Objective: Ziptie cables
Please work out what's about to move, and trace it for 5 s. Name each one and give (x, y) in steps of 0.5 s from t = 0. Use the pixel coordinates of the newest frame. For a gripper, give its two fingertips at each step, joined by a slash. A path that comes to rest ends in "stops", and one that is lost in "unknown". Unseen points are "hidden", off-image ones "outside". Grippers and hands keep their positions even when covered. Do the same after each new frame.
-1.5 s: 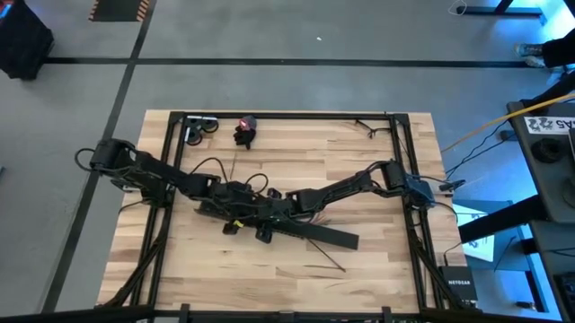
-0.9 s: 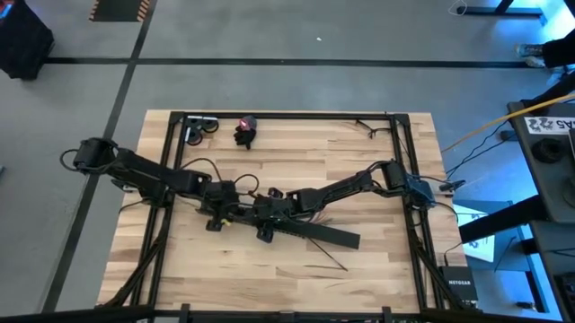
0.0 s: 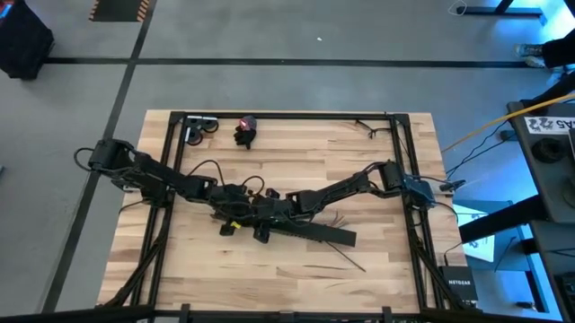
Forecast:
robot's left gripper: (252, 212)/(249, 225) (244, 208)/(239, 223) (234, 211)/(232, 223) (239, 212)/(237, 224) (242, 213)/(238, 227) (241, 211)/(238, 222) (241, 216)/(238, 228) (242, 211)/(239, 224) (243, 211)/(240, 222) (252, 214)/(249, 226) (246, 214)/(243, 228)

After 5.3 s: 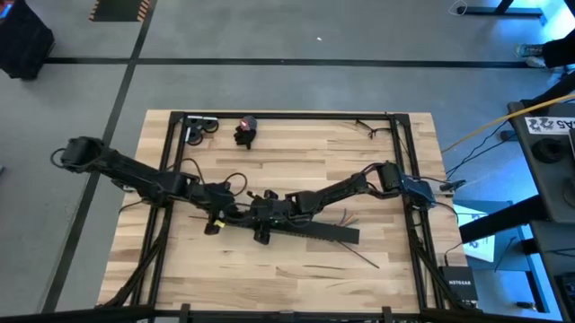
robot's left gripper: (237, 209)/(234, 223) (242, 212)/(239, 225) (242, 213)/(240, 225) (240, 212)/(238, 224) (240, 210)/(238, 223) (234, 199)/(233, 212) (223, 202)/(223, 215) (227, 210)/(227, 222) (230, 215)/(229, 221) (227, 213)/(227, 213) (228, 219)/(228, 220)

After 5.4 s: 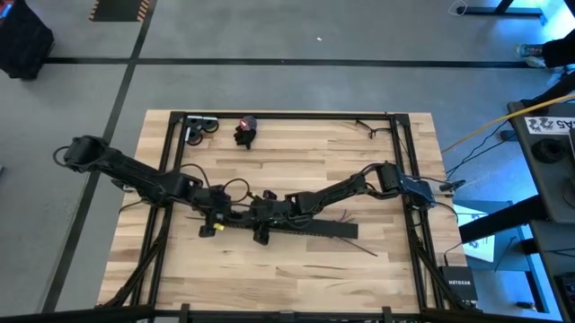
robot's left gripper: (227, 216)/(226, 224) (227, 215)/(225, 225) (228, 213)/(225, 226) (228, 209)/(224, 222) (237, 207)/(232, 220) (239, 207)/(234, 221) (238, 210)/(235, 223) (239, 210)/(236, 223) (239, 211)/(237, 224) (239, 212)/(236, 224) (245, 213)/(243, 226)

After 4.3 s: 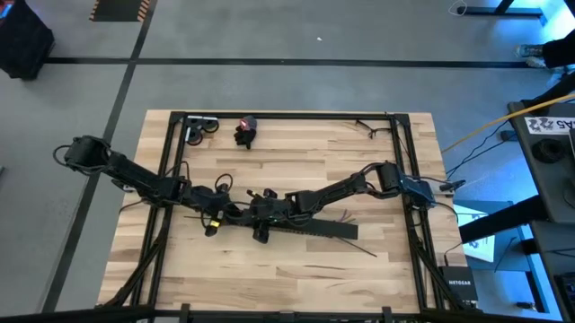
black slotted cable duct: (290, 224) (296, 226) (301, 227) (301, 227) (302, 228) (302, 228) (301, 228) stops
robot's left gripper: (239, 212)/(236, 224) (242, 213)/(239, 226) (250, 215)/(247, 228) stops
robot's right gripper: (248, 226)/(252, 214) (250, 227)/(253, 215) (256, 228)/(259, 216) (256, 229)/(259, 216) (256, 229)/(259, 216) (255, 229)/(258, 216) (255, 229)/(257, 216) (251, 228)/(253, 215) (248, 226)/(251, 213) (254, 226)/(258, 210) (265, 230)/(267, 218)

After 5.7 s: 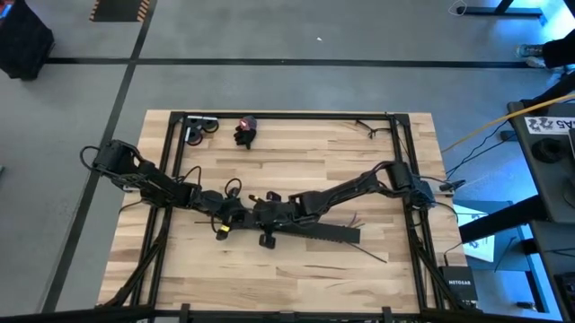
robot's left gripper: (251, 215)/(249, 228) (252, 215)/(249, 227) (252, 215)/(249, 228) (252, 215)/(249, 227) (251, 214)/(246, 232) (241, 208)/(236, 228) (231, 208)/(229, 224) (229, 215)/(229, 220) (226, 219)/(226, 219) stops
robot's right gripper: (255, 222)/(255, 221) (252, 217)/(253, 215) (258, 219)/(261, 207) (258, 218)/(261, 207) stops

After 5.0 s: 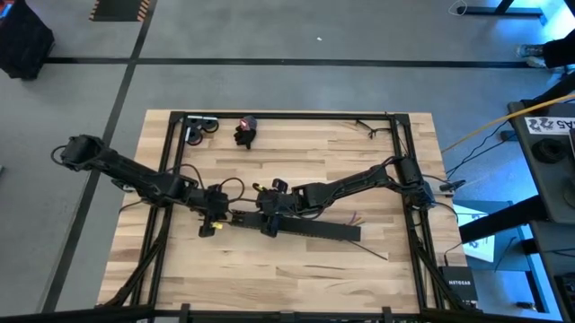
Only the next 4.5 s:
robot's left gripper: (226, 219)/(226, 219) (229, 209)/(229, 210) (232, 191)/(232, 191) (235, 179)/(235, 179) (238, 169)/(238, 170) (235, 160)/(240, 178) (236, 160)/(240, 178) (231, 181)/(231, 201) (228, 197)/(225, 217) (232, 205)/(228, 226)

